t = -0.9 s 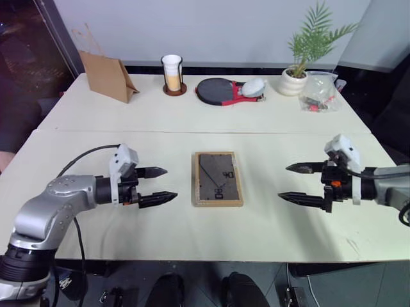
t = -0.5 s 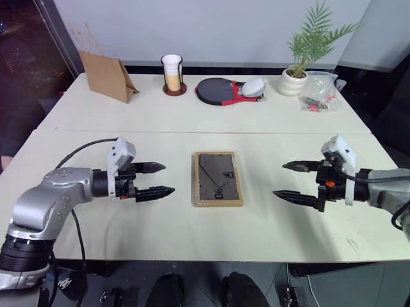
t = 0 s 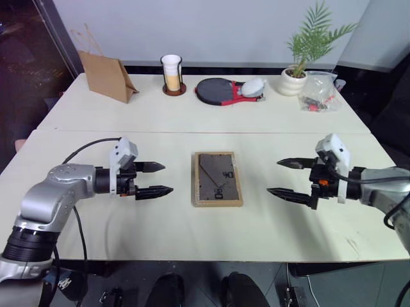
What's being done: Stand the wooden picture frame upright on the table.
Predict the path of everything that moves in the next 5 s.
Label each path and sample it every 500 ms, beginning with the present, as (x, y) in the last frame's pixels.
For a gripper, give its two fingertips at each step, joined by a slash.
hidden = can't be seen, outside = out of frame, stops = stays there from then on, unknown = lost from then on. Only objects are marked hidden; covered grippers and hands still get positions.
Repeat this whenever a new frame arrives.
wooden picture frame: (218, 179) (218, 179) (218, 179) (218, 179) (215, 184) (213, 186) (212, 186) (205, 185) (201, 181) (201, 166) (210, 161)
left gripper: (165, 167)/(174, 189) (168, 166)/(177, 182) (176, 173)/(181, 177) (188, 188)/(191, 186) (188, 197)/(191, 196) (177, 186)/(188, 192) (186, 184)/(195, 186) (192, 186)/(199, 185) (196, 187)/(199, 186) (195, 178)/(197, 177) (201, 177)/(203, 176)
right gripper: (276, 162)/(266, 189) (270, 160)/(259, 187) (260, 164)/(258, 175) (248, 181)/(250, 184) (240, 195)/(242, 198) (255, 192)/(256, 194) (243, 193)/(244, 195) (227, 193)/(228, 194) (225, 188)/(226, 190) (241, 165)/(240, 169) (226, 140)/(219, 158)

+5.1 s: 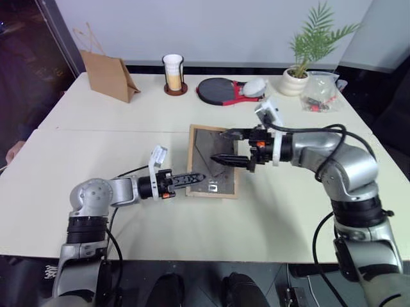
wooden picture frame: (213, 162) (215, 168) (212, 165) (212, 164) (211, 165) (210, 166) (212, 169) (213, 171) (206, 159) (204, 162) (201, 173)
left gripper: (203, 178)/(206, 177) (204, 186)/(207, 184) (202, 183)/(205, 181) (202, 181)/(205, 179) (200, 182)/(203, 180) (199, 184)/(202, 182) (201, 185)/(204, 184) (199, 185)/(206, 186) (145, 170)/(155, 176) (148, 175)/(158, 185) (155, 179)/(165, 190)
right gripper: (219, 134)/(210, 157) (210, 142)/(198, 168) (216, 144)/(202, 173) (221, 145)/(206, 175) (229, 143)/(222, 169) (240, 138)/(241, 157) (219, 146)/(224, 158) (218, 150)/(222, 155) (217, 156)/(215, 170) (213, 177)/(211, 187) (213, 184)/(213, 197)

